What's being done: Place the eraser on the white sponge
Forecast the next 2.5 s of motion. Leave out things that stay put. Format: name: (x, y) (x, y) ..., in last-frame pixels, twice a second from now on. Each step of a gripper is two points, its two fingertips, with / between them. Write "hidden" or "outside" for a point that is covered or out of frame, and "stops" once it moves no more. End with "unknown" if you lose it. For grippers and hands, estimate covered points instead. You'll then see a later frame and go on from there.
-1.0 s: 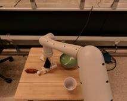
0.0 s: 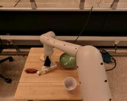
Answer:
black eraser: (47, 61) (44, 58) (42, 57) (43, 56) (45, 56) (46, 55)
robot gripper: (44, 61)/(51, 62) (42, 57)/(48, 58) (40, 56)/(46, 57) (40, 55)/(46, 57) (42, 55)/(48, 55) (41, 53)/(50, 54)

